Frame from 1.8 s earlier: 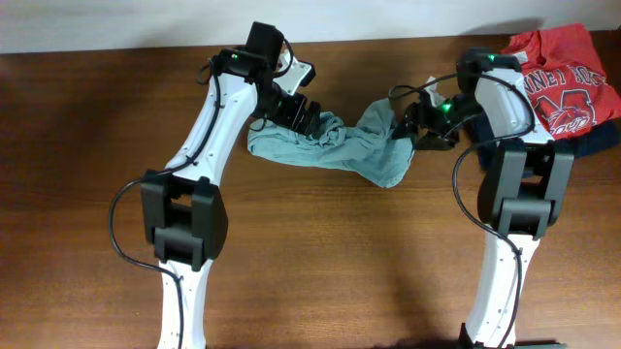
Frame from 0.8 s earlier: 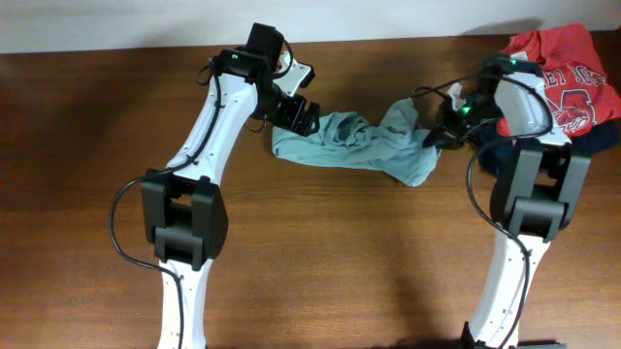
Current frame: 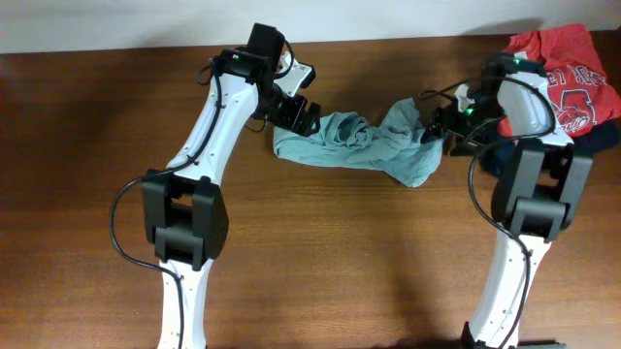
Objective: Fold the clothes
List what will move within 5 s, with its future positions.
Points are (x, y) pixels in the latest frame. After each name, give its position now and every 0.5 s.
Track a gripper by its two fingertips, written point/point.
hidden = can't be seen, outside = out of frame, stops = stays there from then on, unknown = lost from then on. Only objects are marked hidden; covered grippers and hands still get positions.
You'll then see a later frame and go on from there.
light blue shirt: (367, 143) (367, 144) (376, 139) (349, 135) (333, 139) (328, 152) (330, 147) (336, 137) stops
robot's left gripper: (282, 116)/(318, 129) (282, 116)/(318, 129) (282, 116)/(318, 129) (256, 99)/(296, 111) (195, 54)/(245, 67) (193, 56)/(243, 68) (191, 56)/(241, 68) (190, 56)/(241, 68) (190, 56)/(241, 68) (200, 74)/(246, 82) (202, 77)/(247, 85)
robot's right gripper: (422, 141)/(449, 153) (420, 144)/(420, 144) (423, 114)/(423, 114) (331, 103)/(332, 103) (309, 126)/(309, 126) (298, 169)/(298, 168) (274, 166)/(313, 156) (315, 96)/(357, 94) (342, 101)/(375, 104) (341, 113)/(372, 117) (343, 110)/(367, 113)

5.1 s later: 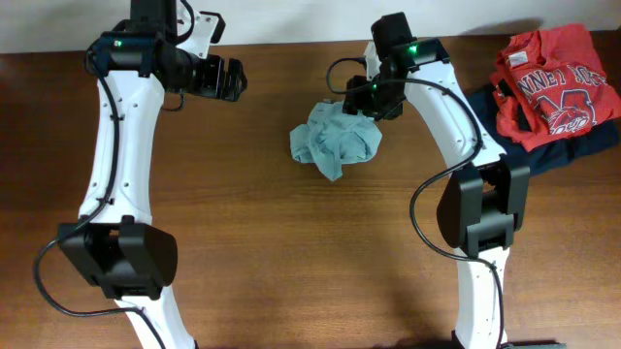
light blue shirt: (337, 136) (336, 135) (333, 139) (329, 146) (313, 158) (317, 152) (318, 150) (319, 149) (319, 146) (310, 145) (310, 144)
robot's left gripper: (202, 77)/(247, 85) (202, 78)/(247, 86) (202, 77)/(247, 85) (202, 75)/(247, 83) (194, 74)/(240, 81) stops
robot's right gripper: (345, 110)/(366, 113) (352, 109)/(352, 109) (336, 108)/(336, 108) (310, 111)/(310, 111) (273, 129)/(273, 129) (255, 145)/(292, 127) (319, 87)/(358, 83) (317, 111)/(334, 108) (318, 87)/(318, 87) (258, 103)/(284, 91) (287, 110)/(324, 99)

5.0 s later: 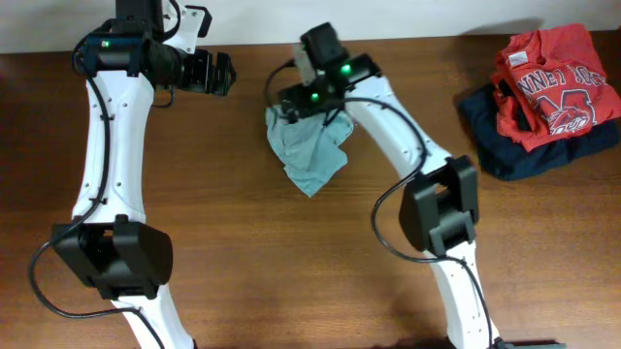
light blue shirt: (310, 144) (310, 144) (310, 144) (315, 149) (318, 151) (318, 151) (318, 150) (332, 132) (366, 87) (416, 47) (511, 31)
robot's left gripper: (190, 71)/(236, 78) (198, 76)/(242, 82) (212, 84)/(253, 90) (212, 86)/(254, 92) (212, 88)/(254, 94) (212, 88)/(254, 94) (212, 89)/(254, 95) stops
robot's right gripper: (287, 110)/(324, 99) (325, 107)/(361, 107) (315, 128)/(348, 130) (332, 143)/(368, 141) (336, 149)/(374, 147) (329, 109)/(366, 101) (326, 121)/(359, 113) (332, 122)/(334, 122) (360, 82)/(362, 82) (450, 14)/(452, 15) outside

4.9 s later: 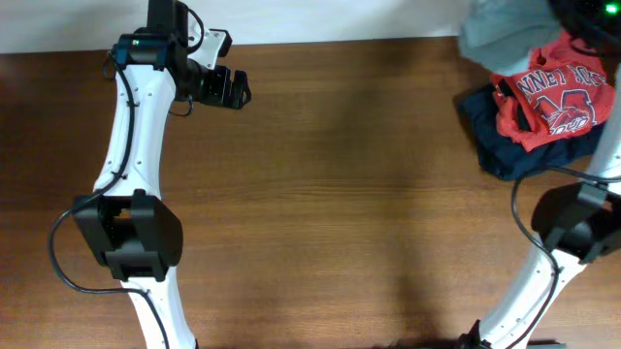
light blue shirt: (506, 29) (527, 41) (538, 57) (534, 60) stops
robot's right gripper: outside (569, 27)/(569, 30) (574, 67)/(574, 69) (579, 53)/(578, 87) outside (586, 19)/(600, 53) (512, 35)/(556, 41) (395, 100)/(438, 90) (396, 116)/(443, 105) (451, 114)/(523, 71) (437, 195)/(495, 173)

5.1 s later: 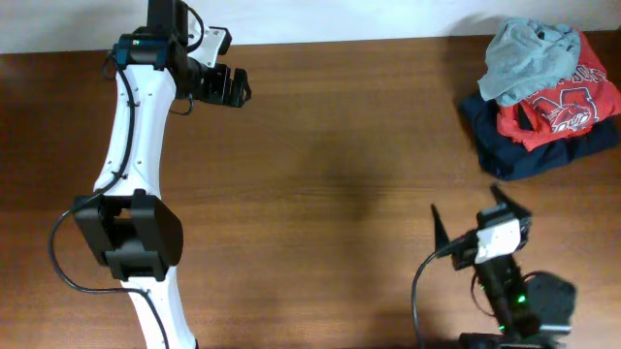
robot's left gripper: (208, 89)/(250, 95) (208, 89)/(250, 95) (209, 89)/(250, 95) (209, 94)/(250, 99) (229, 49)/(270, 73) (184, 43)/(237, 75) (169, 153)/(221, 177) (172, 202)/(225, 219) (177, 217)/(228, 232) stops
robot's right gripper: (434, 205)/(490, 186) (426, 219)/(476, 206) stops

